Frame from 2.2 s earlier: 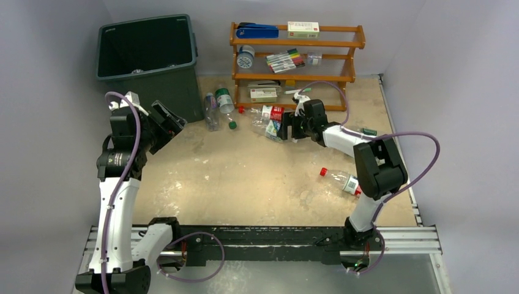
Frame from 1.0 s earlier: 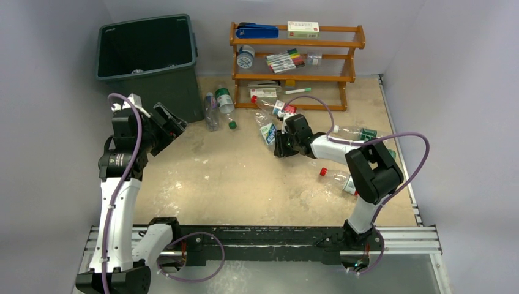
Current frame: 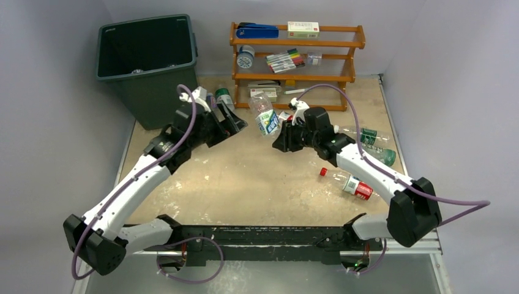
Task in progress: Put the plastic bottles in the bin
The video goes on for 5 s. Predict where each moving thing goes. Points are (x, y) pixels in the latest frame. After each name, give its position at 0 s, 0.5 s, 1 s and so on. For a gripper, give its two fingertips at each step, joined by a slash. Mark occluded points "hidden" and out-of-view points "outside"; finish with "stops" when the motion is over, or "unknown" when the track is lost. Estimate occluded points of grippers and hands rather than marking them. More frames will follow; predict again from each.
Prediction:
clear bottle with blue label: (266, 118) (263, 118) (259, 126) (256, 133) (254, 136) (252, 136) (225, 104) (194, 75) (164, 54) (150, 43) (149, 45)
robot's left gripper: (228, 133)/(246, 123) (240, 130)/(258, 120) (244, 128)/(262, 118) (245, 128)/(264, 118) (249, 127)/(263, 120) (245, 126)/(259, 119) (215, 93)/(229, 84) (185, 65)/(197, 53) (147, 42)/(151, 26) (137, 41)/(139, 24) (130, 40)/(137, 20)
robot's right gripper: (274, 144)/(280, 143) (269, 147)/(274, 146) (267, 154)/(272, 152) (266, 158)/(270, 156) (267, 163)/(272, 160) (265, 165)/(278, 159) (273, 171)/(288, 166) (274, 172)/(290, 169) (275, 179)/(292, 176) stops

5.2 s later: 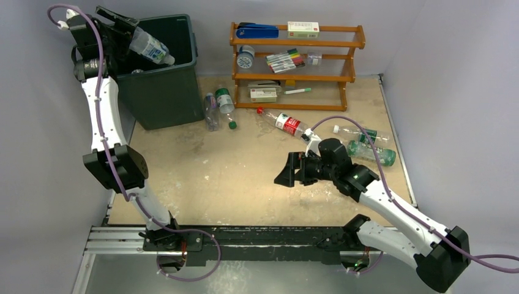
clear bottle with red label: (283, 122) (283, 122) (283, 122) (283, 122) (283, 122) (283, 122) (282, 122) (279, 121) (275, 121) (272, 121) (275, 117)
robot's left gripper: (131, 41)/(137, 20) (129, 36)/(134, 14) (121, 28)/(126, 4) (126, 47)/(129, 23) (152, 62)/(158, 41) (168, 98)/(178, 81) (181, 109)/(193, 93) (186, 118)/(200, 104) (187, 127)/(202, 113) (186, 136)/(203, 122) (186, 140)/(203, 127)
robot's right gripper: (275, 180)/(291, 177) (274, 180)/(290, 177) (270, 178)/(287, 176) (266, 169)/(283, 167) (259, 147)/(278, 146) (279, 123)/(298, 126) (279, 121)/(299, 121) (284, 127)/(303, 123) (287, 135)/(306, 131) (281, 129)/(301, 123) (279, 108)/(299, 103)

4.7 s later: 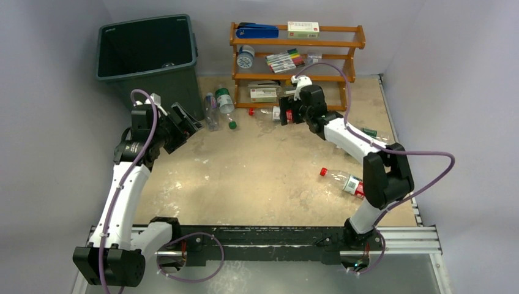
clear bottle with red label: (275, 115) (275, 119) (275, 131) (278, 164) (279, 191) (283, 195) (291, 181) (294, 171) (291, 172) (289, 173) (284, 175)
robot's left gripper: (186, 139)/(202, 125) (185, 142)/(203, 129) (186, 147)/(204, 134) (199, 157)/(215, 144) (262, 227)/(281, 229) (267, 202)/(286, 202) (257, 187)/(275, 182) (253, 179)/(270, 172) (262, 164)/(279, 157) (253, 160)/(271, 151) (242, 158)/(260, 148)
robot's right gripper: (281, 116)/(302, 111) (277, 110)/(296, 104) (272, 119)/(289, 113) (279, 129)/(297, 123) (276, 134)/(296, 131) (279, 152)/(297, 149) (281, 158)/(300, 156) (285, 171)/(304, 169) (280, 176)/(299, 174) (279, 187)/(297, 186) (279, 191)/(287, 191)

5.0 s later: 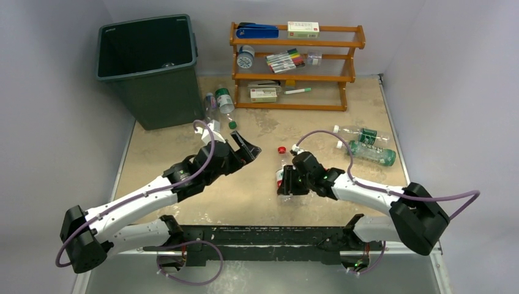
clear bottle with red label: (284, 175) (279, 157) (274, 151) (269, 144) (267, 146) (268, 153) (267, 154) (259, 144) (236, 111) (197, 67) (160, 38)
robot's left gripper: (242, 159)/(259, 149) (239, 166)/(256, 157) (240, 163)/(258, 155) (249, 158)/(266, 150) (248, 149)/(263, 138) (255, 140)/(273, 130) (260, 137)/(272, 131) (253, 131)/(265, 125) (228, 98)/(240, 91) (186, 56)/(193, 45) (143, 29)/(143, 15)
robot's right gripper: (279, 192)/(288, 191) (275, 174)/(284, 173) (269, 169)/(278, 166) (265, 160)/(274, 156) (262, 164)/(270, 160) (265, 172)/(272, 168) (266, 174)/(273, 169) (265, 177)/(279, 168) (273, 182)/(288, 173) (274, 185)/(289, 179) (274, 187)/(289, 181)

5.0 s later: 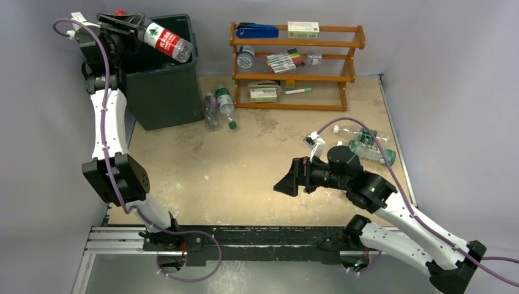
clear bottle with red label: (157, 37) (146, 43) (146, 59) (151, 65) (156, 71) stops
robot's left gripper: (142, 29)/(141, 16) (128, 39)/(131, 22) (117, 46)/(127, 25) (105, 41)/(117, 18) (146, 53)/(163, 34) (206, 104)/(229, 94) (220, 123)/(242, 115) (226, 129)/(245, 124) (227, 126)/(238, 122) (227, 128)/(237, 124) (228, 126)/(235, 124)
robot's right gripper: (274, 187)/(289, 181) (269, 186)/(285, 182) (265, 185)/(281, 180) (264, 185)/(280, 180) (264, 183)/(280, 179) (265, 180)/(281, 176) (270, 179)/(285, 176) (272, 183)/(287, 179) (275, 186)/(290, 182) stops

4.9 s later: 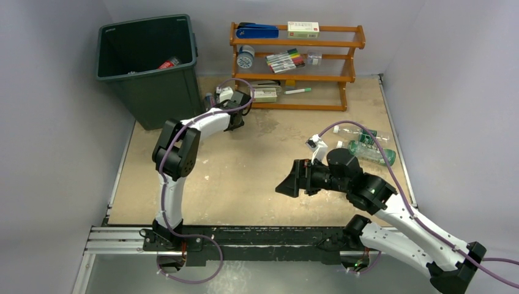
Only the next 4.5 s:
clear bottle with green cap: (225, 106) (224, 102) (221, 83) (223, 57) (187, 27) (162, 18) (159, 49) (157, 62) hidden (156, 63)
robot's left gripper: (228, 126)/(235, 124) (226, 126)/(233, 124) (219, 113)/(227, 110) (223, 91)/(232, 89) (194, 52)/(202, 48) (173, 46)/(179, 40) (165, 50)/(175, 33) (167, 53)/(178, 35) (174, 65)/(192, 50) (194, 115)/(216, 105)

